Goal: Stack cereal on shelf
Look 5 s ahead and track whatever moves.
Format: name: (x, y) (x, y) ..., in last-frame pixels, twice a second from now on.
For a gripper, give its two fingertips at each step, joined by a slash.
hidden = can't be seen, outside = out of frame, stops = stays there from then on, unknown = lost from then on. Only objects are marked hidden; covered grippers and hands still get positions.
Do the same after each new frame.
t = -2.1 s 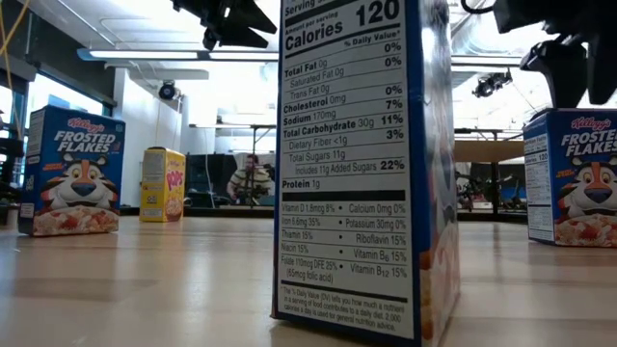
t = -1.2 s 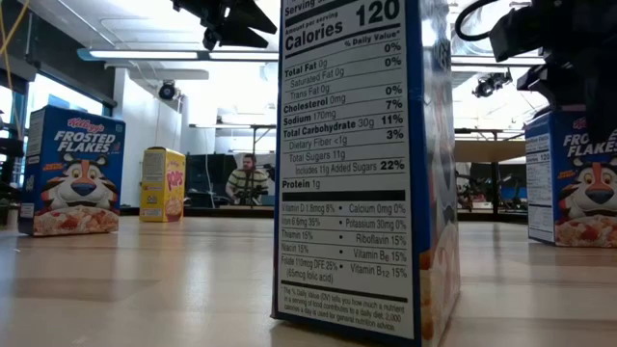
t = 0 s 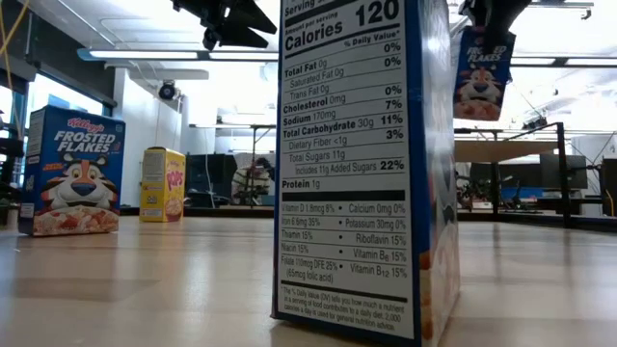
blue Frosted Flakes box: (483, 74) (479, 84) (477, 94) (479, 104) (480, 115) stops
robot's right gripper: (485, 54)/(477, 58) (486, 70)/(481, 70) (479, 79)/(475, 77) (481, 92)/(479, 90) (482, 103)/(480, 102) (481, 103)/(478, 101) (482, 96)/(481, 91) (470, 78)/(473, 75) (472, 75)/(481, 80) (473, 106)/(483, 107) (477, 114)/(489, 112)

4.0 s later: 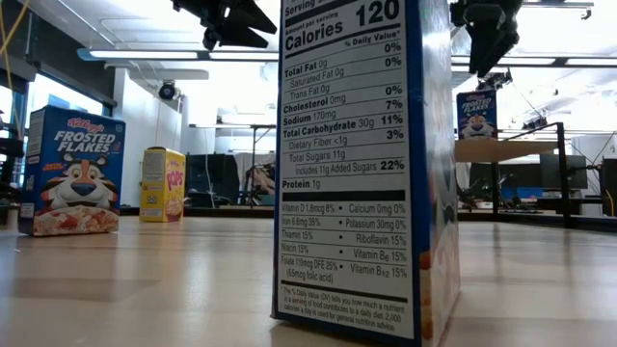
robot's left gripper: (267, 44)/(275, 32) (267, 44)/(275, 32) (267, 44)/(275, 32) (267, 44)/(275, 32) (267, 44)/(275, 32) (266, 45)/(274, 34) (226, 54)/(237, 43) (171, 83)/(187, 80) (151, 118)/(170, 117) (151, 141)/(173, 139) (157, 151)/(178, 148)
robot's right gripper: (472, 75)/(481, 80) (473, 106)/(483, 107) (477, 114)/(489, 112) (478, 114)/(490, 110) (484, 114)/(495, 108) (475, 94)/(487, 91) (472, 77)/(485, 76) (472, 77)/(485, 76) (471, 77)/(484, 76) (471, 77)/(484, 76) (466, 75)/(479, 75)

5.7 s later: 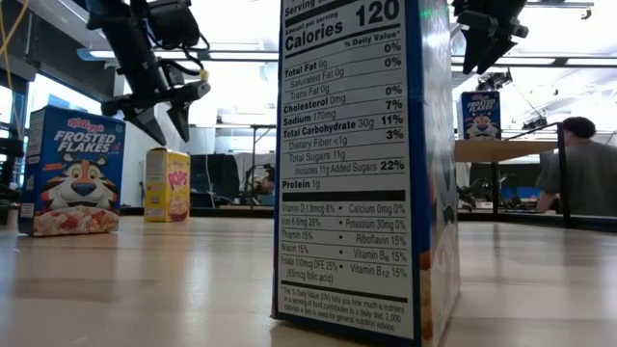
yellow Corn Pops box: (167, 185) (168, 186) (172, 186) (177, 185) (187, 181) (234, 139) (269, 97) (276, 66) (284, 44) (293, 35) (302, 26)
robot's left gripper: (166, 143)/(186, 140) (164, 153)/(184, 152) (163, 165)/(184, 165) (166, 166)/(181, 167) (184, 161)/(194, 159) (227, 121)/(234, 114) (258, 82)/(262, 73) (267, 45)/(270, 35) (273, 38)/(274, 27) (290, 44)/(292, 34) (295, 29)/(297, 19)
robot's right gripper: (465, 75)/(479, 75) (465, 75)/(479, 75) (465, 75)/(479, 75) (465, 75)/(479, 75) (458, 69)/(470, 76) (435, 39)/(441, 56) outside/(415, 12) outside/(371, 4) outside outside outside

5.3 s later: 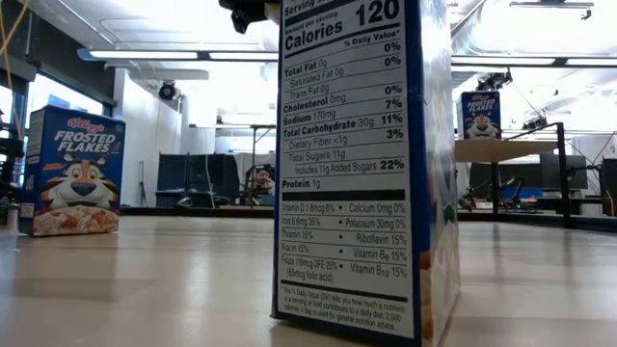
robot's left gripper: (298, 11)/(300, 1) (319, 17)/(321, 9) (323, 16)/(325, 7) (323, 16)/(325, 7) (323, 16)/(326, 6) (320, 11)/outside outside stops
robot's right gripper: outside/(323, 3) outside/(324, 4) outside/(329, 14) outside/(329, 10) outside/(329, 9) outside/(330, 10) outside/(360, 7) (403, 12)/(406, 18) (419, 59)/(426, 64) (421, 81)/(429, 85) (420, 86)/(429, 90)

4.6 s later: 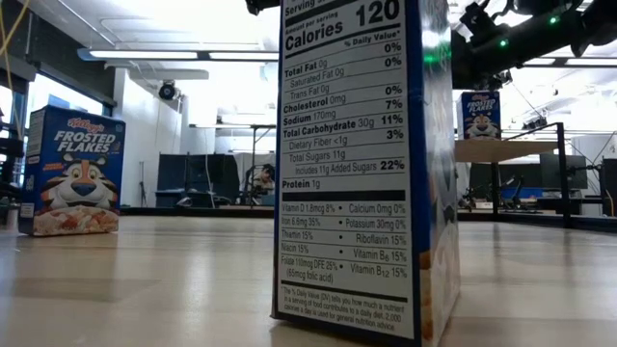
robot's right gripper: (420, 84)/(428, 88) (420, 87)/(432, 91) (422, 78)/(434, 82) (424, 43)/(434, 50) (421, 34)/(429, 49) (404, 79)/(416, 91) (408, 94)/(422, 100) (419, 101)/(435, 104) (429, 112)/(445, 113) (435, 113)/(451, 113) (434, 116)/(450, 118)

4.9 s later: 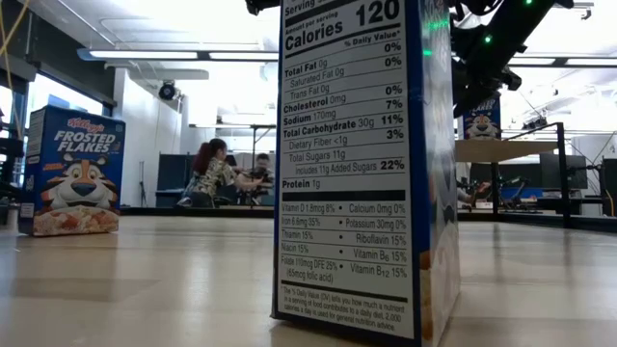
robot's right gripper: (434, 116)/(451, 117) (440, 105)/(457, 109) (423, 114)/(440, 119) (419, 122)/(437, 124) (424, 125)/(442, 126) (421, 126)/(439, 129) (409, 119)/(427, 124) (407, 117)/(425, 122) (404, 113)/(422, 118) (400, 128)/(418, 132) (401, 129)/(419, 131)

